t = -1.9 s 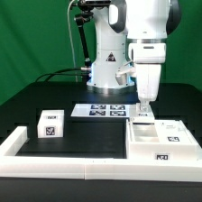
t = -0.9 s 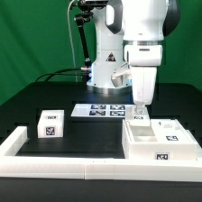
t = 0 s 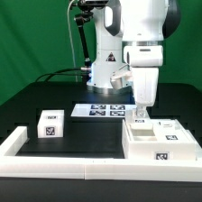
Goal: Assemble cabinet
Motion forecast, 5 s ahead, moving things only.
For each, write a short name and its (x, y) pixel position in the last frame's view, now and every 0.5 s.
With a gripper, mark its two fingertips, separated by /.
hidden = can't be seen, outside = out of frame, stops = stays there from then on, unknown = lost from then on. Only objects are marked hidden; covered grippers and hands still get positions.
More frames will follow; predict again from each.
white cabinet door: (138, 118) (138, 119) (139, 125) (140, 129) (140, 132) stops
gripper: (141, 117)/(140, 116) (140, 117)/(140, 116) (142, 125)/(141, 124) (142, 126)/(141, 125) (141, 132)/(141, 130) (141, 131)/(141, 130) (135, 128)/(135, 119) (128, 111)/(137, 101) (123, 111)/(146, 104) (129, 110)/(162, 107) (132, 117)/(167, 115)

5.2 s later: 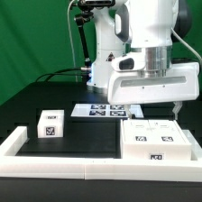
white cabinet door: (140, 132) (140, 132) (140, 132) (139, 129) (138, 125) (139, 127) (139, 129) (139, 129) (139, 129) (139, 129) (141, 130)
white cabinet body: (154, 141) (154, 141) (154, 141) (153, 139) (153, 135) (153, 137) (153, 140) (153, 140) (153, 140) (153, 140) (155, 140)
gripper: (135, 124)/(170, 121) (130, 137)/(164, 134) (132, 138)/(156, 135) (141, 137)/(149, 136) (145, 124)/(147, 123) (150, 92)/(150, 92) (149, 92)/(151, 91) (134, 110)/(159, 108) (129, 117)/(163, 114) (125, 133)/(158, 130) (131, 138)/(158, 135)

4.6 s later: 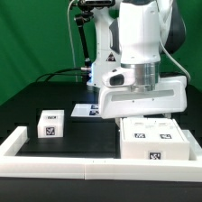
white cabinet door: (139, 129) (141, 130) (140, 127) (137, 120) (138, 121) (139, 124) (141, 134) (140, 136) stops
white cabinet body: (153, 140) (156, 140) (154, 137) (151, 128) (152, 125) (153, 126) (155, 130) stops
gripper: (126, 135)/(160, 131) (134, 138)/(156, 136) (139, 128)/(148, 127) (141, 102)/(148, 102) (147, 97)/(147, 97) (148, 89)/(148, 89) (154, 86)/(154, 86) (158, 88)/(159, 88) (140, 99)/(164, 96) (80, 101)/(111, 97) (78, 102)/(108, 98)

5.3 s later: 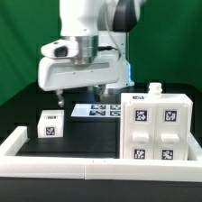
white cabinet top block: (51, 123) (51, 123) (51, 123) (51, 123) (51, 123) (52, 123) (62, 114) (83, 96) (112, 81) (123, 72) (135, 69)
gripper: (61, 107)/(90, 103) (41, 115)/(71, 111) (39, 114)/(69, 110) (35, 117)/(66, 112) (34, 122)/(65, 117) (37, 126)/(67, 122) (44, 124)/(64, 122) (69, 98)/(90, 96) (99, 79)/(124, 78) (106, 74)/(131, 73) (122, 72)/(148, 71)

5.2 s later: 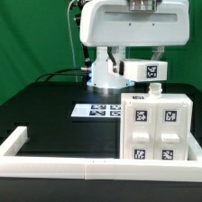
white cabinet door: (140, 136) (140, 136) (140, 136) (140, 136) (140, 136) (140, 136) (141, 135) (146, 136) (150, 135) (153, 133) (152, 134)
white cabinet body: (155, 130) (155, 130) (155, 130) (154, 130) (153, 130) (153, 130) (155, 130) (159, 130) (163, 130) (166, 129) (164, 130)
white cabinet top block: (139, 70) (152, 75) (157, 76) (157, 80) (157, 83) (157, 83) (157, 83) (156, 84) (163, 83) (169, 82) (169, 83)
gripper: (121, 73)/(148, 71) (138, 78)/(165, 77) (141, 79)/(167, 77) (142, 86)/(168, 84) (141, 86)/(166, 84) (141, 86)/(167, 84) (140, 85)/(171, 85) (145, 85)/(175, 85) (151, 85)/(177, 86) (163, 83)/(181, 84) (165, 84)/(172, 86)

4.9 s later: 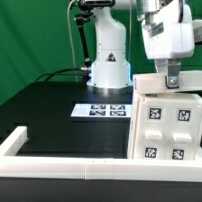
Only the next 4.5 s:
white cabinet door: (153, 134) (148, 135) (147, 136) stops
white cabinet body: (165, 130) (162, 130) stops
white cabinet top block: (170, 82) (165, 84) (163, 84) stops
gripper: (164, 84)/(172, 86) (166, 80)/(175, 83) (172, 69)/(180, 69) (158, 69)/(189, 65) (149, 70)/(192, 63) (146, 70)/(189, 64) (146, 71)/(180, 66) (155, 76)/(169, 73) (161, 89)/(169, 84) (161, 89)/(168, 85)

